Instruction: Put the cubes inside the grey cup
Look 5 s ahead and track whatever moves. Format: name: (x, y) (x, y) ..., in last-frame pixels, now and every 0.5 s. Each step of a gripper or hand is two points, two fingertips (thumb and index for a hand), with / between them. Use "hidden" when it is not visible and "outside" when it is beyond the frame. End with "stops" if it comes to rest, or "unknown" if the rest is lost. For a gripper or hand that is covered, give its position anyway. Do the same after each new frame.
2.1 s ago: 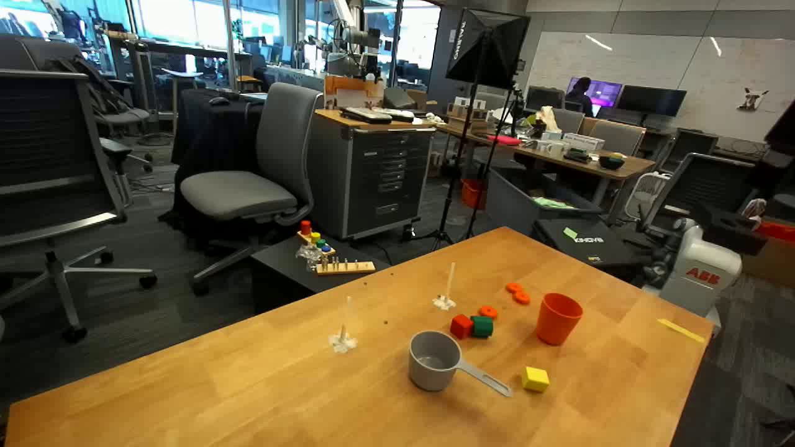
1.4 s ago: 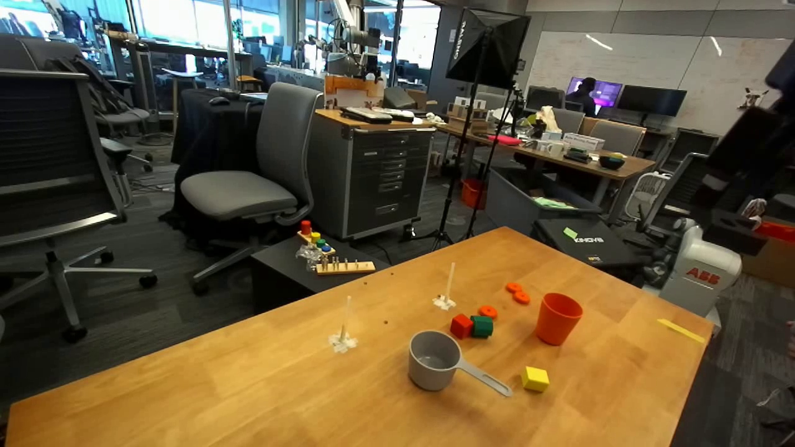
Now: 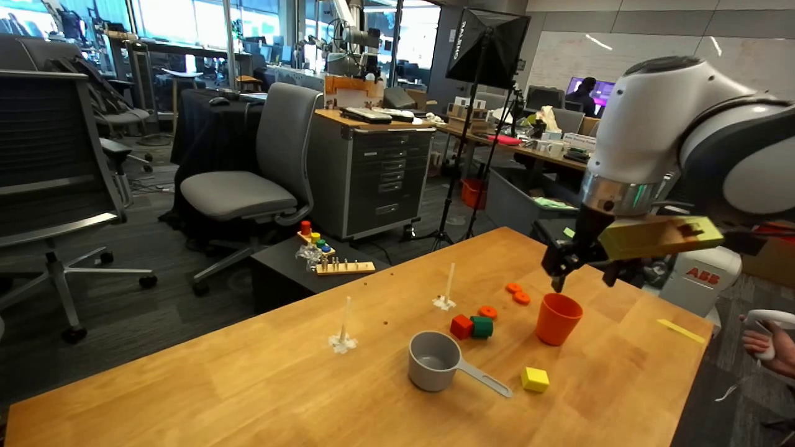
red cube: (461, 327) (461, 327) (461, 327) (461, 330) (457, 330) (455, 332) (455, 332) (455, 332) (455, 332) (447, 329) (436, 326)
green cylindrical block: (482, 327) (482, 327) (482, 327) (480, 327) (476, 333) (474, 339) (486, 334) (484, 332) (482, 332) (469, 331) (454, 330)
human hand: (770, 324)/(744, 335) (729, 324)/(711, 336) (734, 327)/(714, 338) (747, 324)/(726, 339) (758, 340)/(737, 356) (779, 325)/(760, 341) (793, 308)/(780, 322) (793, 324)/(784, 338) (785, 336)/(766, 349) (772, 335)/(752, 349) (763, 328)/(745, 342)
gripper: (604, 283)/(556, 290) (535, 312)/(491, 317) (496, 314)/(454, 316) (487, 319)/(444, 319) (481, 327)/(438, 326) (485, 341)/(441, 341) (498, 331)/(452, 332) (523, 322)/(475, 324) (550, 318)/(504, 319) (528, 334)/(481, 331) (510, 331)/(464, 327)

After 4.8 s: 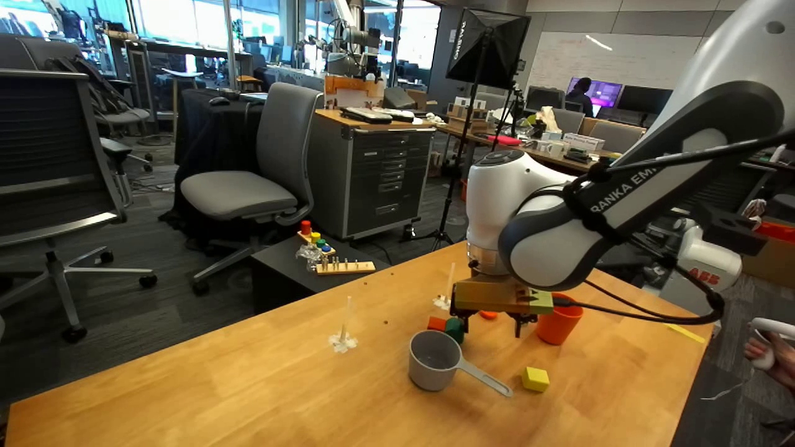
red cube: (437, 327) (434, 326) (430, 326) (429, 325) (429, 325) (429, 325) (430, 324) (436, 324) (440, 324) (432, 310) (420, 279)
green cylindrical block: (455, 330) (453, 329) (452, 328) (451, 328) (451, 328) (451, 328) (451, 328) (455, 329) (457, 328) (451, 312) (440, 283)
human hand: (764, 332)/(747, 346) (762, 322)/(743, 336) (761, 313)/(739, 326) (743, 314)/(722, 326) (734, 317)/(713, 330) (739, 322)/(718, 336) (746, 330)/(726, 344) (747, 338)/(727, 353) (755, 330)/(734, 344) (776, 286)/(753, 301) (794, 267)/(788, 277)
gripper: (515, 334)/(469, 330) (506, 328)/(460, 324) (498, 304)/(450, 300) (493, 302)/(446, 300) (473, 309)/(428, 307) (463, 315)/(418, 312) (463, 323)/(418, 319) (471, 328)/(428, 325) (467, 332)/(431, 329) (462, 323)/(427, 320) (446, 280)/(408, 274)

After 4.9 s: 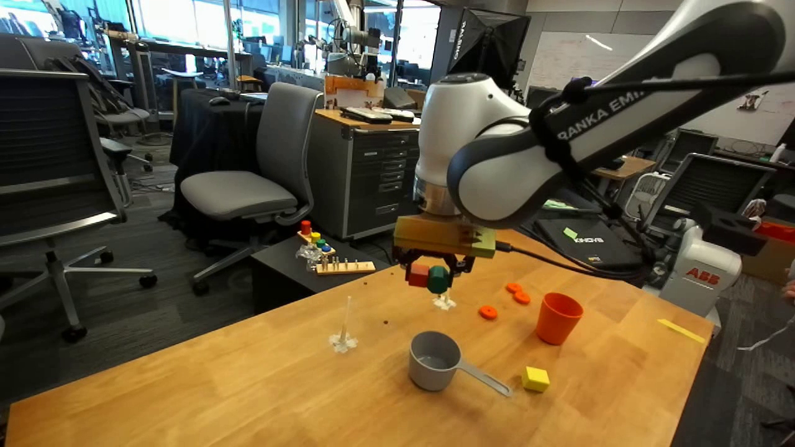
red cube: (419, 276) (427, 302) (435, 328) (436, 346) (431, 358) stops
green cylindrical block: (439, 279) (449, 304) (459, 329) (506, 369) (577, 419) (624, 443) (606, 436) (595, 432) (592, 431) (588, 429) (581, 426)
gripper: (447, 283)/(410, 278) (450, 310)/(407, 303) (468, 340)/(423, 335) (482, 339)/(427, 334) (481, 325)/(427, 319) (521, 339)/(465, 338) (574, 375)/(517, 379) (621, 393)/(559, 401) (660, 409)/(595, 419) (665, 418)/(600, 428) (658, 420)/(595, 433)

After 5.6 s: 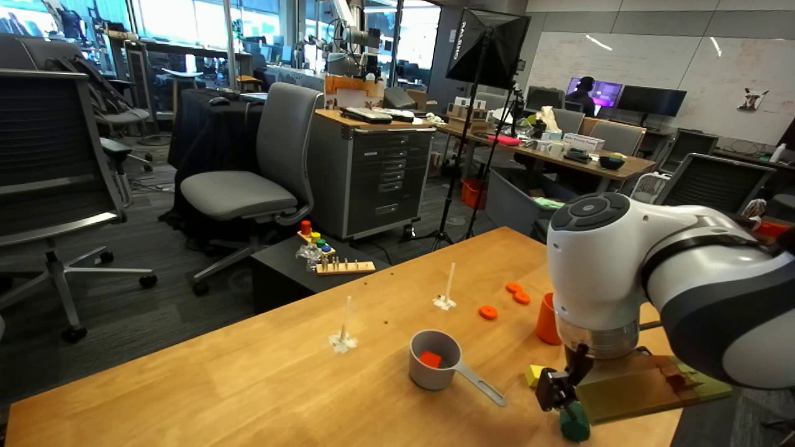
gripper: (629, 404)/(570, 417) (573, 357)/(517, 364) (580, 365)/(523, 372) (600, 389)/(541, 395) (600, 399)/(539, 399) (578, 400)/(518, 390) (573, 431)/(510, 412) outside/(523, 439) outside/(552, 441) (613, 433)/(550, 407) (603, 426)/(569, 412)

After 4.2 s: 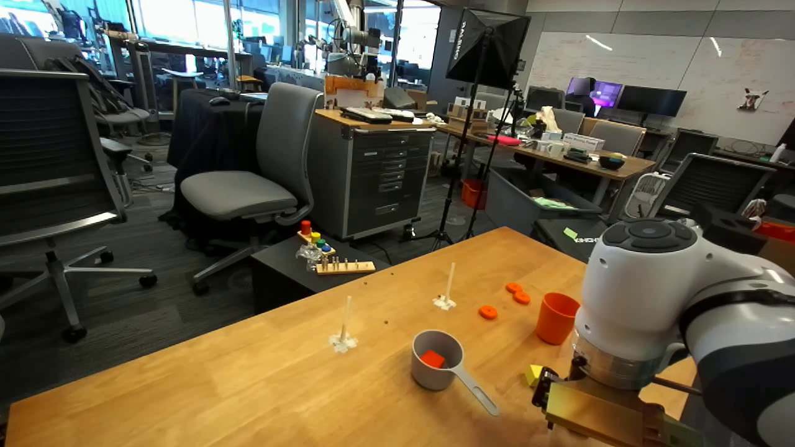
green cylindrical block: hidden hidden hidden (533, 353) (474, 319) (446, 312) hidden (432, 345) stops
gripper: outside/(552, 426) (611, 429)/(555, 406) (596, 421)/(569, 408) (541, 361)/(517, 348) (477, 322)/(455, 308) (448, 322)/(429, 309) (441, 331)/(415, 314) (453, 324)/(411, 294) (516, 335)/(469, 308) (581, 370)/(525, 347) (598, 401)/(537, 389)

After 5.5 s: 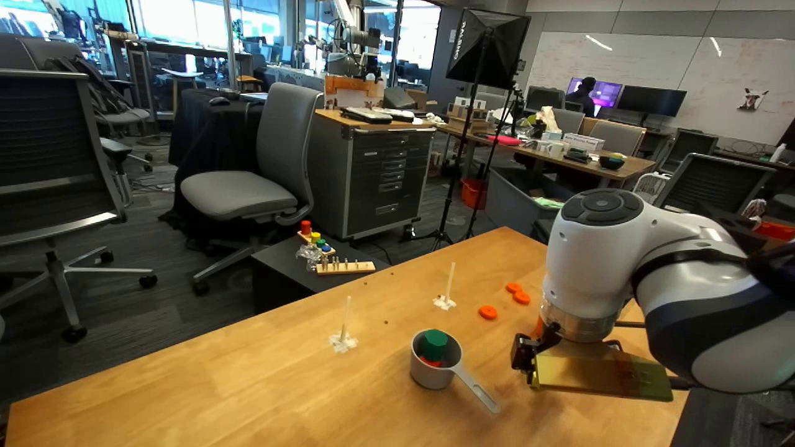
red cube: (431, 361) (431, 361) (431, 361) (431, 361) (431, 361) (431, 361) (429, 360) (422, 355) (416, 353) hidden hidden
yellow cube: (539, 376) hidden hidden (507, 344) (478, 338) (457, 345) (453, 345) hidden hidden hidden hidden
grey measuring cup: (442, 364) (442, 364) (442, 364) (442, 364) (442, 364) (442, 364) (440, 363) (430, 359) (424, 355) stops
human hand: outside (791, 325)/(776, 337) (792, 302)/(776, 314) (793, 269)/(778, 281) (794, 266)/(784, 278) outside (783, 280)/(762, 294) (776, 279)/(755, 293) (773, 274)/(750, 289) outside outside
gripper: (586, 384)/(530, 380) (560, 380)/(513, 376) (540, 378)/(515, 376) (513, 347)/(490, 343) (484, 348)/(459, 342) (465, 350)/(440, 342) (462, 356)/(438, 349) (449, 352)/(425, 345) (448, 350)/(411, 340) (450, 347)/(399, 333) (434, 320)/(379, 304)

